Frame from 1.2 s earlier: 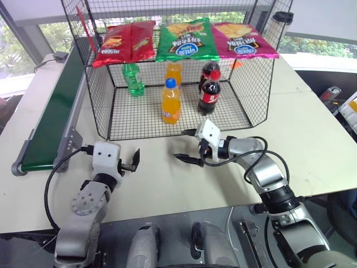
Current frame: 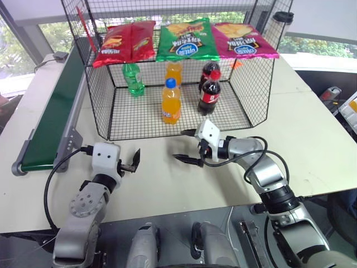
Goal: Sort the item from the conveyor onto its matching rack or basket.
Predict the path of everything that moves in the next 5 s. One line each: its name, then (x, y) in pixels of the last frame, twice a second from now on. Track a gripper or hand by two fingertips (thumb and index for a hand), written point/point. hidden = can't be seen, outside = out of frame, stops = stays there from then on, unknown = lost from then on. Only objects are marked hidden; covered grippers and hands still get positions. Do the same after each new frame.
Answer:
green soda bottle with yellow cap: hidden hidden (66, 50) (59, 64) (49, 84) (37, 108) (24, 133) (34, 135) (59, 121) (84, 108) (112, 103)
left gripper: (103, 148)/(140, 148) (72, 147)/(111, 145) (32, 146)/(74, 142) (13, 155)/(53, 147) (9, 155)/(49, 146) (8, 152)/(49, 144) (11, 146)/(47, 139) (28, 136)/(59, 130) (53, 124)/(83, 121) (78, 113)/(107, 111) (105, 107)/(131, 106)
right gripper: (180, 132)/(172, 155) (174, 133)/(167, 157) (167, 134)/(161, 160) (168, 132)/(162, 158) (167, 131)/(161, 157) (167, 130)/(161, 156) (168, 131)/(161, 156) (169, 131)/(162, 156) (171, 131)/(163, 156) (173, 131)/(165, 155) (177, 129)/(168, 151)
human hand: outside outside (59, 47)/(73, 48) (12, 81)/(16, 91) outside outside outside outside outside outside outside

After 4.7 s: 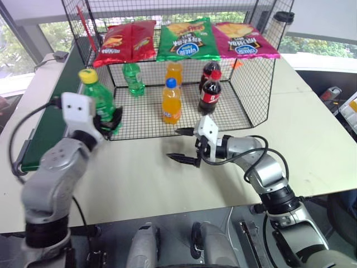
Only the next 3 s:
green soda bottle with yellow cap: (100, 103) (120, 103) (130, 106) stops
left gripper: (94, 108)/(122, 106) (113, 107)/(137, 105) (121, 109)/(145, 108) (118, 109)/(147, 108) (116, 106)/(147, 105) (110, 117)/(143, 116) (104, 131)/(140, 130)
right gripper: (174, 131)/(166, 154) (179, 127)/(169, 149) stops

